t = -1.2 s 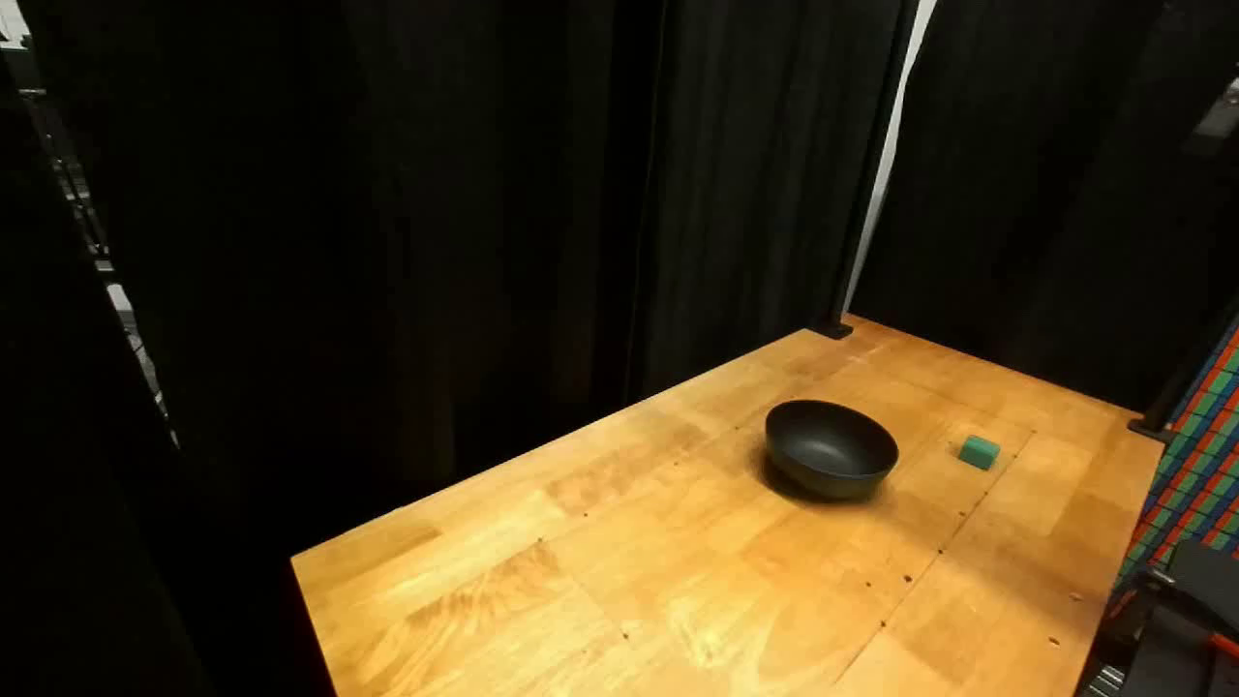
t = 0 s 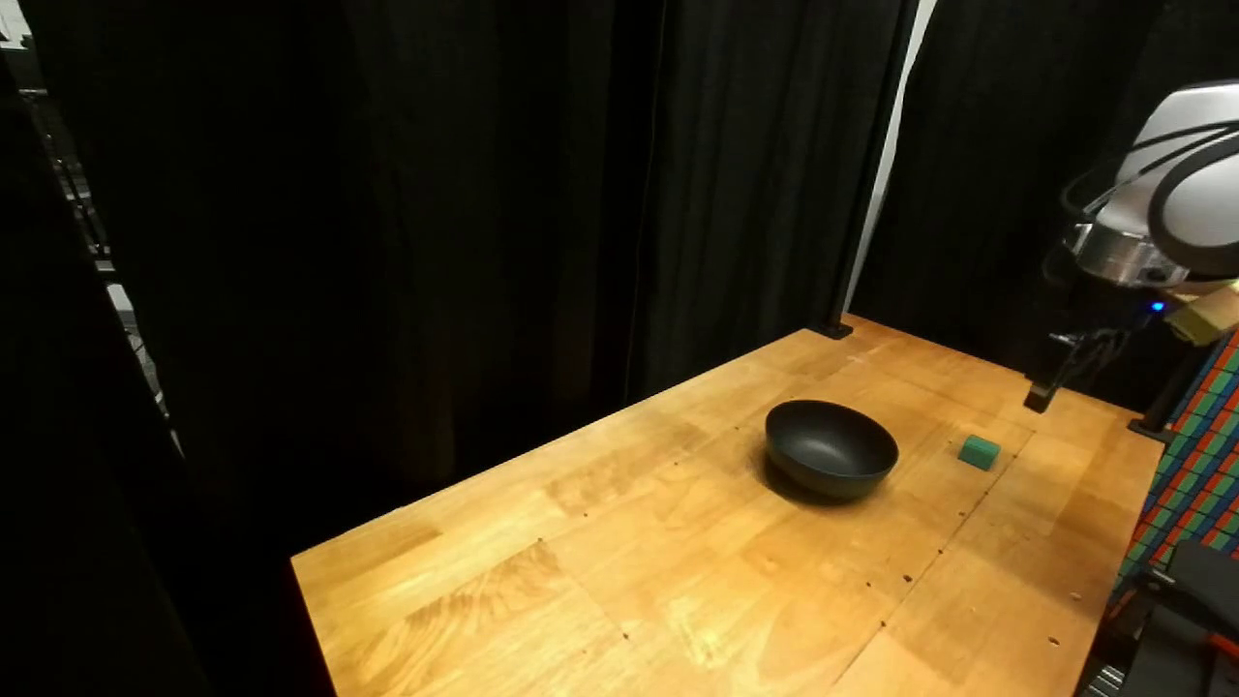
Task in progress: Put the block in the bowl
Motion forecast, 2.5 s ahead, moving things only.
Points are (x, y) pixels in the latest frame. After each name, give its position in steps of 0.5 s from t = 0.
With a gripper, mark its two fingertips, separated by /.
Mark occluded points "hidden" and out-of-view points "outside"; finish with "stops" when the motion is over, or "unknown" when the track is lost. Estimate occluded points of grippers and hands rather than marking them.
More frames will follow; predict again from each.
green block: (980, 453) (980, 453) (980, 453) (982, 452) (987, 443) (923, 398)
robot gripper: (1034, 409)/(1076, 389) (987, 439)/(1036, 427) (966, 453)/(1011, 444) (959, 458)/(995, 450) (964, 445)/(993, 438) (899, 397)/(931, 391)

